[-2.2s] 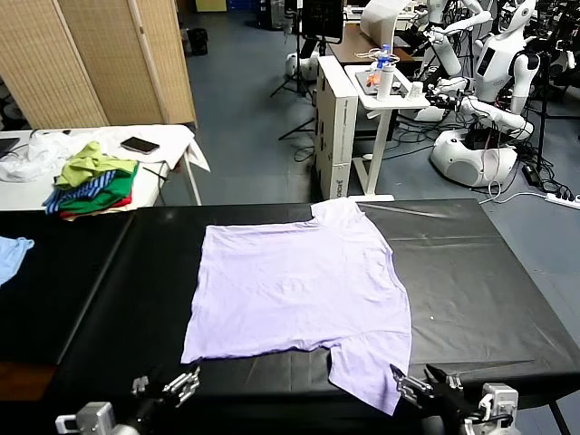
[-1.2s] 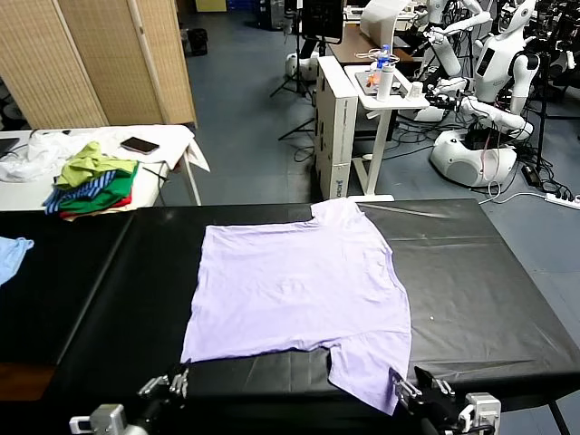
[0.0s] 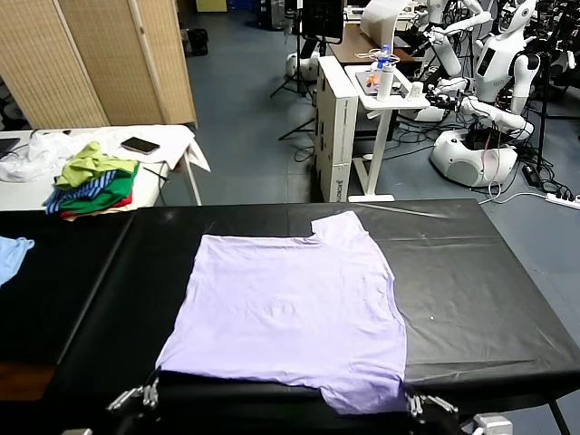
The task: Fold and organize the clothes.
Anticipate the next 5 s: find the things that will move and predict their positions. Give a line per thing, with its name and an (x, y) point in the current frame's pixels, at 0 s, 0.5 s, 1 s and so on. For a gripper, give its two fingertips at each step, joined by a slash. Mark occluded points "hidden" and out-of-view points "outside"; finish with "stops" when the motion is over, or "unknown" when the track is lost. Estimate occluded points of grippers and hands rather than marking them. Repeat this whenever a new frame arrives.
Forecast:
lavender t-shirt: (294, 312) (295, 287) (295, 283) (294, 282) (294, 282) (294, 282) (294, 283) (289, 293) (285, 303) (280, 312) (276, 320)
robot's left gripper: (162, 362)/(166, 362) (175, 322)/(178, 322) (178, 299)/(182, 299) (179, 302)/(183, 302) (160, 315)/(197, 318) (161, 328)/(198, 330) (181, 327)/(185, 327) (168, 336)/(172, 337) (149, 356)/(153, 357) (131, 373)/(148, 373) (126, 346)/(171, 346)
robot's right gripper: (400, 330)/(397, 330) (400, 289)/(397, 289) (387, 283)/(384, 283) (391, 289)/(377, 290) (413, 317)/(378, 321) (401, 324)/(385, 326) (396, 326)/(392, 327) (403, 341)/(400, 342) (399, 364)/(395, 365) (411, 368)/(374, 380) (407, 300)/(371, 307)

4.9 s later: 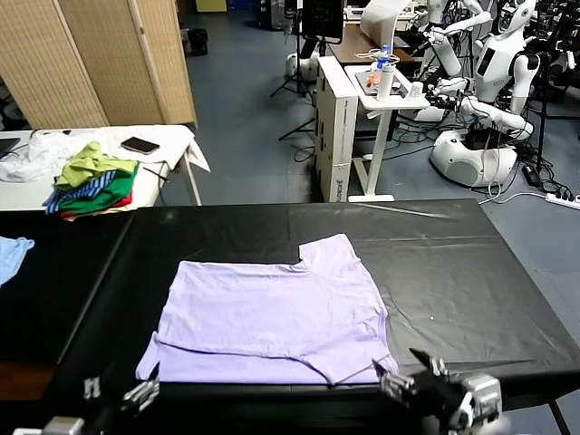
lavender t-shirt: (276, 320) (276, 320) (276, 320) (276, 320) (276, 320) (276, 319) (276, 317) (273, 320) (269, 329) (268, 335) (268, 338)
robot's left gripper: (119, 359)/(164, 360) (149, 288)/(185, 286) (165, 255)/(196, 253) (170, 261)/(200, 259) (179, 264)/(194, 262) (187, 261)/(190, 261) (182, 258)/(185, 258) (178, 262)/(181, 262) (158, 281)/(162, 281) (157, 306)/(161, 306) (154, 323)/(158, 323)
robot's right gripper: (406, 313)/(369, 322) (397, 257)/(365, 261) (377, 246)/(348, 250) (368, 245)/(339, 250) (355, 251)/(345, 252) (352, 248)/(349, 249) (358, 239)/(355, 239) (362, 249)/(359, 249) (369, 287)/(366, 288) (370, 316)/(367, 317) (370, 320)/(367, 321)

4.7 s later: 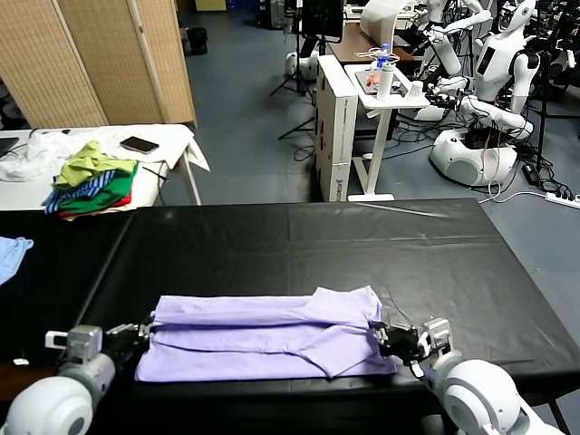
robot's left gripper: (156, 315)/(160, 315) (153, 331)/(157, 331) (141, 345)/(157, 345) (128, 321)/(169, 321) (147, 301)/(183, 298) (151, 308)/(181, 306) (166, 308)/(169, 308) (154, 307)/(174, 305) (131, 324)/(168, 319) (128, 348)/(165, 339) (136, 343)/(168, 336)
robot's right gripper: (370, 319)/(367, 320) (370, 320)/(367, 321) (380, 317)/(356, 327) (397, 282)/(363, 287) (386, 279)/(354, 282) (369, 287)/(354, 288) (366, 287)/(363, 288) (384, 287)/(353, 291) (390, 284)/(356, 289) stops

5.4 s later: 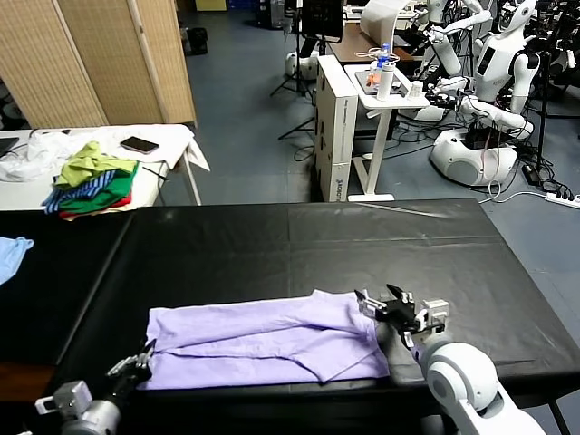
lavender t-shirt: (263, 343) (215, 342) (180, 341) (198, 340) (215, 339) (230, 338) stops
robot's left gripper: (155, 339)/(159, 338) (118, 324)/(124, 324) (66, 322)/(73, 322) (165, 309)/(171, 308) (241, 314)/(245, 313) (252, 316)/(256, 315) (259, 318)/(266, 317) (243, 295)/(277, 292) (178, 281)/(217, 282) (166, 291)/(206, 293) (165, 293)/(206, 295)
robot's right gripper: (387, 282)/(354, 286) (392, 282)/(359, 286) (390, 285)/(357, 289) (402, 290)/(368, 293) (399, 293)/(365, 296) (396, 294)/(362, 298) (381, 295)/(348, 302) (338, 294)/(307, 313) (267, 305)/(242, 340) (237, 316)/(217, 348) (226, 327)/(224, 331)

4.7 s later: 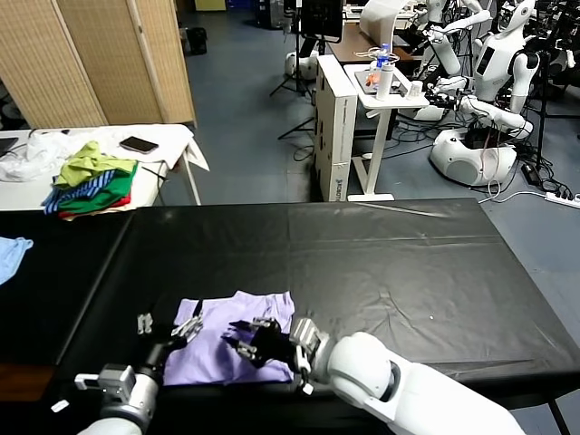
lavender t-shirt: (230, 340) (230, 340) (230, 340) (233, 344) (235, 347) (235, 347) (235, 347) (236, 347) (218, 341) (169, 334) (120, 326)
robot's left gripper: (167, 294)/(207, 296) (165, 293)/(205, 295) (164, 293)/(205, 294) (164, 293)/(204, 294) (164, 303)/(203, 301) (164, 322)/(199, 315) (163, 341)/(197, 332) (180, 338)/(189, 336) (173, 325)/(177, 324) (122, 305)/(126, 305) (37, 274)/(43, 275)
robot's right gripper: (230, 321)/(219, 339) (231, 329)/(229, 333) (257, 346)/(255, 349) (281, 374)/(278, 378) (311, 336)/(280, 366) (358, 294)/(326, 309) (368, 287)/(335, 300) (366, 283)/(334, 296) (377, 278)/(344, 290) (377, 280)/(344, 291) (363, 284)/(330, 296)

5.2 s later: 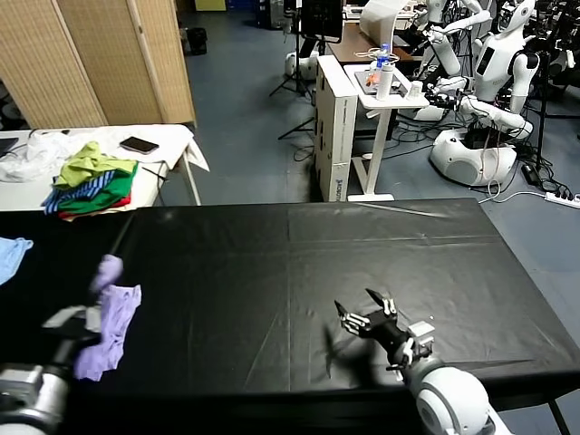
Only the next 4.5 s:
lavender t-shirt: (101, 324) (144, 325) (177, 327) (201, 332) (221, 331) (240, 329) (258, 328) (268, 325) stops
robot's left gripper: (67, 278)/(72, 279) (176, 300)/(180, 300) (225, 305)/(228, 305) (249, 299)/(257, 299) (215, 286)/(255, 295) (192, 290)/(233, 297) (176, 292)/(218, 297) (172, 299)/(213, 300) (161, 313)/(203, 313) (155, 332)/(199, 332)
robot's right gripper: (364, 286)/(332, 297) (370, 286)/(337, 297) (354, 287)/(322, 299) (338, 294)/(306, 305) (303, 304)/(272, 314) (267, 318)/(256, 322) (305, 323)/(302, 324) (345, 303)/(318, 315) (371, 291)/(337, 306) (411, 298)/(371, 309)

